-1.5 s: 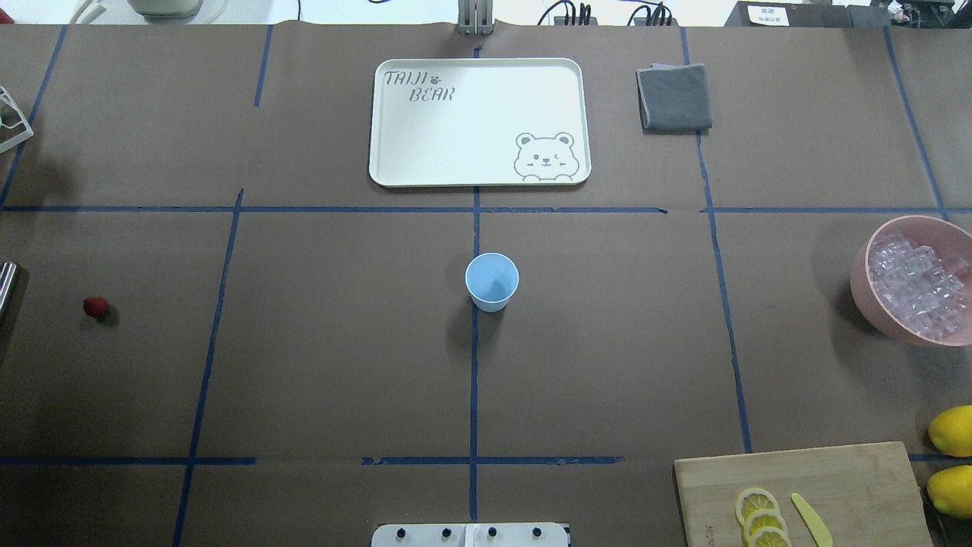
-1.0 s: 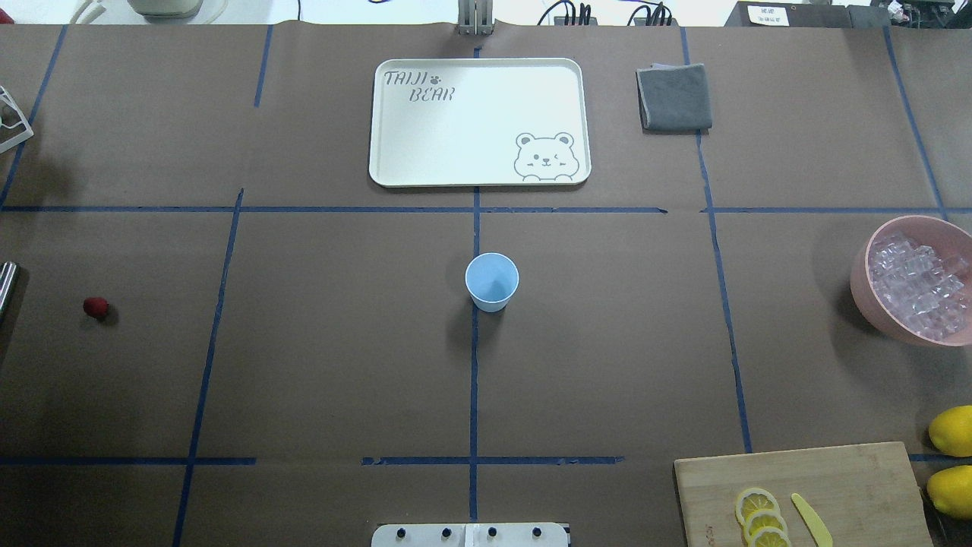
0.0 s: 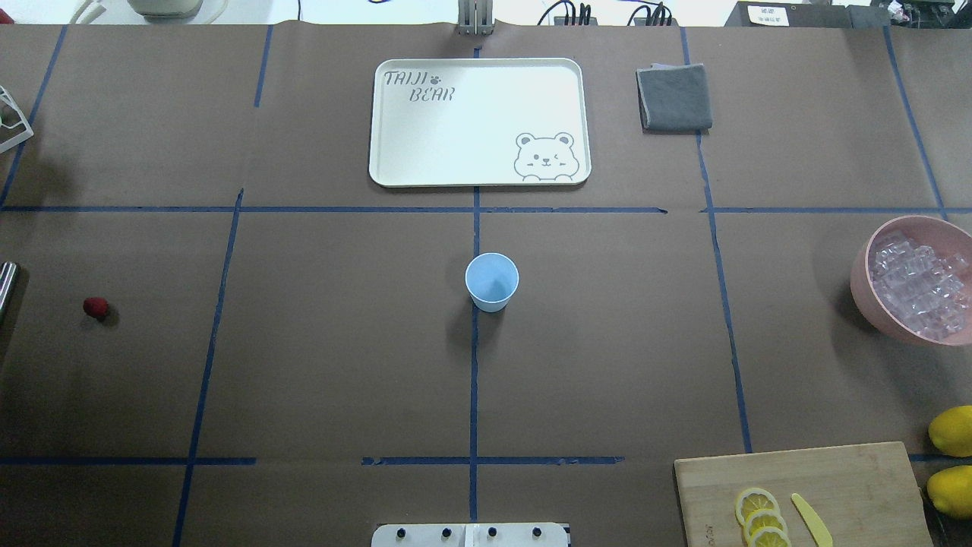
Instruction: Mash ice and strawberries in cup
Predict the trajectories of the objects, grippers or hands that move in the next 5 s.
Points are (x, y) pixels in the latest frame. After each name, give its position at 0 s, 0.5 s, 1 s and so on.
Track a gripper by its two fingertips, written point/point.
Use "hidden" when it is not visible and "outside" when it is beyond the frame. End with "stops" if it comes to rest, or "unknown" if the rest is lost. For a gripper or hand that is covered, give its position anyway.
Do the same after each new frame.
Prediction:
robot's right gripper: outside outside (964, 258)/outside (966, 278)/outside (966, 294)/outside (958, 305)/outside (946, 307)/(967, 287) (942, 303)/(962, 285) (948, 299)/(957, 291) outside outside

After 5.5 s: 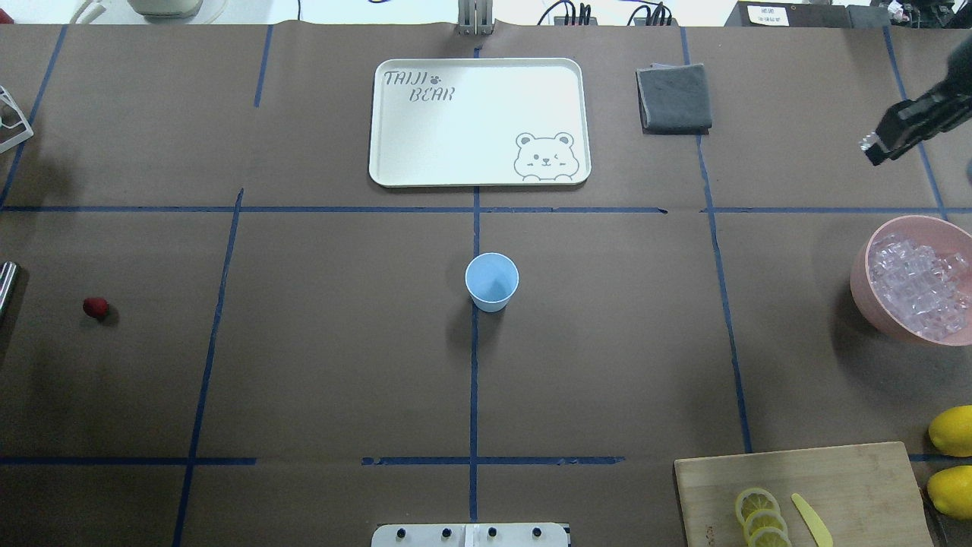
clear ice cube: (869, 146) (645, 210) (506, 251) (490, 264) (491, 270) (488, 280) (486, 289) stops
robot's right gripper: (869, 161)/(883, 156) (637, 211)/(654, 209) (489, 261)/(505, 259) (485, 269)/(499, 267) (485, 270)/(500, 269) (482, 270)/(503, 268) (465, 270)/(518, 265) (467, 253)/(531, 249) (633, 225)/(701, 220) (869, 234)/(934, 222) (922, 263)/outside

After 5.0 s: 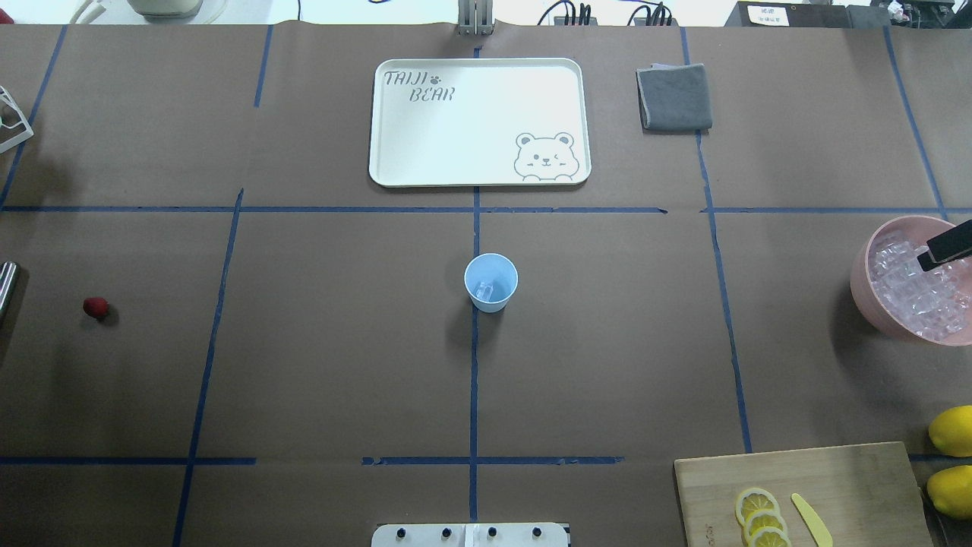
clear ice cube: (910, 308) (910, 308) (910, 308) (910, 308) (910, 308) (910, 308) (910, 308) (916, 301) (922, 295) (938, 274) (839, 227)
robot's right gripper: (923, 263)/outside (914, 283)/outside (909, 302)/(966, 292) (905, 307)/(952, 299) (900, 305)/(935, 297) (906, 310)/(941, 301) (908, 312)/(942, 304) (908, 313)/(942, 305) (914, 310)/(930, 306) (937, 278)/(952, 275) (863, 216)/(877, 212)

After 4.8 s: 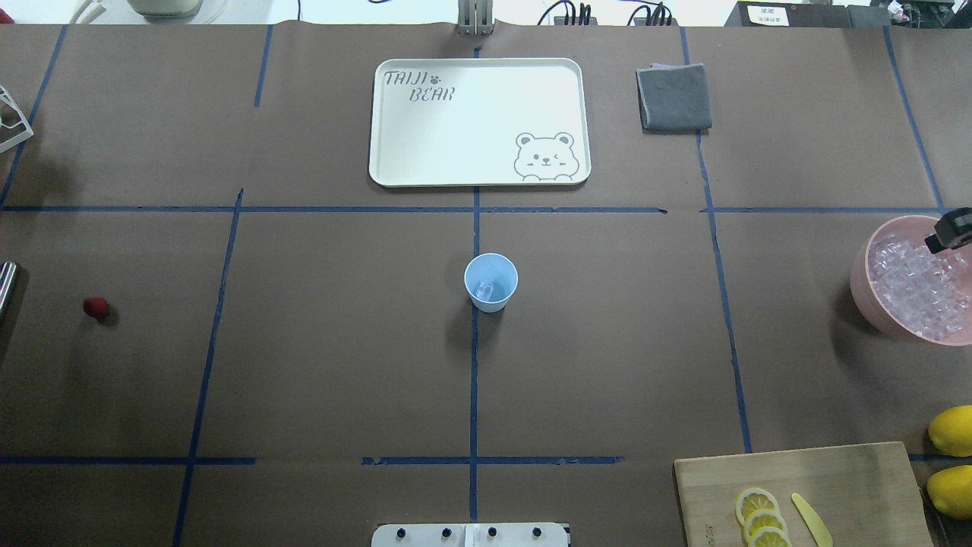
clear ice cube: (931, 243) (742, 211) (643, 223) (557, 242) (498, 258) (494, 263) (495, 284) stops
robot's right gripper: (929, 248)/(944, 244) (743, 209)/(758, 207) (570, 235)/(586, 233) (499, 255)/(514, 254) (491, 264)/(506, 263) (486, 268)/(501, 267) (480, 269)/(506, 268) (467, 267)/(519, 264) (468, 254)/(531, 251) (601, 213)/(670, 213) (805, 191)/(875, 187)

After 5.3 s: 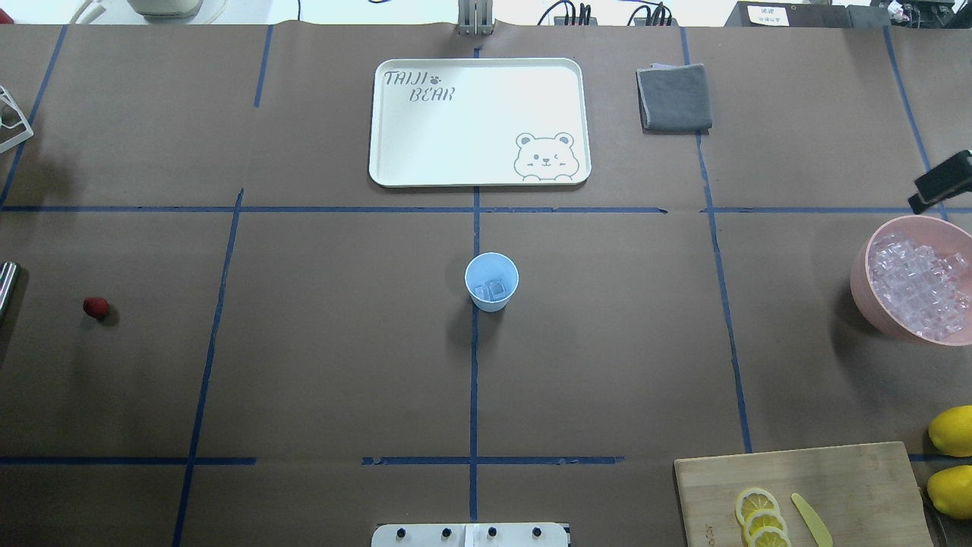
clear ice cube: (904, 275) (904, 275) (904, 275) (904, 275) (904, 275) (904, 275) (904, 275) (904, 275) (904, 275) (907, 271) (919, 261)
robot's right gripper: (912, 206)/outside (939, 223)/outside (918, 264)/outside (908, 278)/(956, 258) (903, 281)/(943, 264) (905, 285)/(942, 267) (905, 284)/(941, 267) (903, 278)/(938, 261) (901, 275)/(936, 259) (903, 276)/(938, 260) (910, 273)/(926, 266)

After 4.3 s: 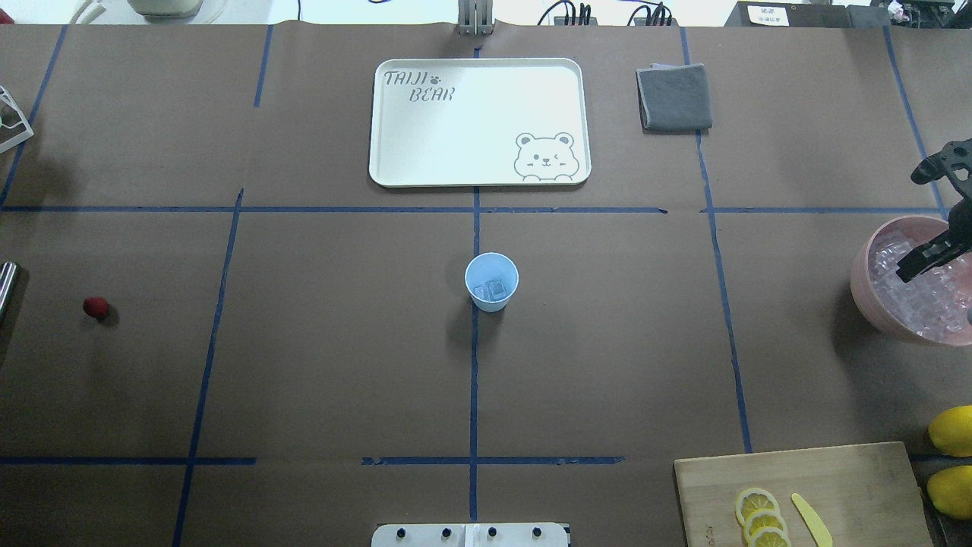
clear ice cube: (904, 275) (915, 264) (927, 253) (931, 209) (829, 171) (630, 213) (522, 247) (498, 267) (486, 266) (490, 283) (491, 289)
robot's right gripper: (902, 276)/(938, 260) (906, 275)/(932, 263) (921, 262)/(933, 257) (934, 218)/(948, 213) (799, 172)/(814, 169) (608, 219)/(625, 218) (504, 253)/(519, 253) (491, 271)/(506, 270) (479, 270)/(494, 269) (468, 269)/(504, 267) (459, 266)/(520, 261)

